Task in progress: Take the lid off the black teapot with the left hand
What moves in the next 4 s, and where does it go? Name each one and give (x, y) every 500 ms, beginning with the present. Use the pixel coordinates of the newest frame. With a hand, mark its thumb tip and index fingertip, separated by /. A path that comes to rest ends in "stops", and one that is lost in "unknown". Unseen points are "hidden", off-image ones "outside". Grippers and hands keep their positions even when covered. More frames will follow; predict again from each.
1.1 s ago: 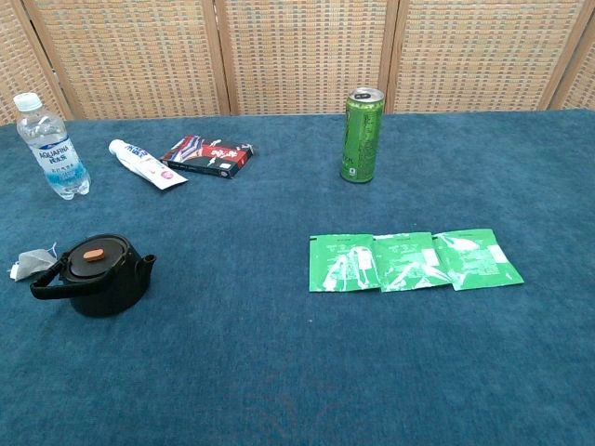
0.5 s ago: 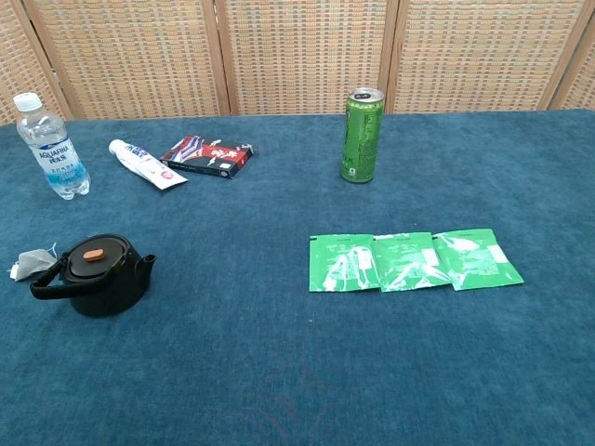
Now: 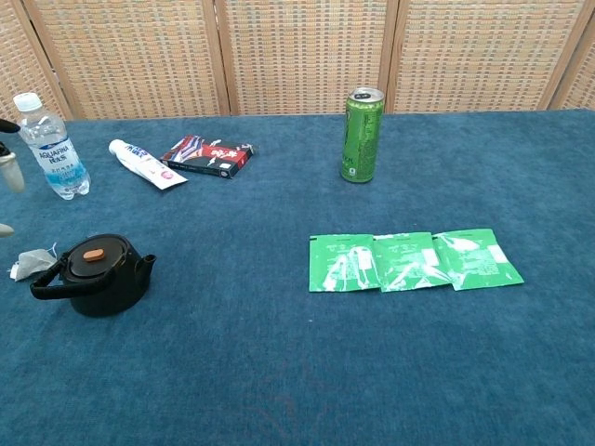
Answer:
black teapot lid with orange knob: (96, 257) (96, 257) (96, 257) (96, 257) (98, 250) (66, 235) (20, 241) (6, 308) (6, 308)
left robot hand: (12, 231)/(19, 190) (79, 248)/(84, 226) (89, 256)/(93, 240) (92, 262)/(95, 247) (95, 253)/(96, 242) (61, 238)/(64, 225) (13, 244)/(17, 231) (0, 265)/(13, 220) outside

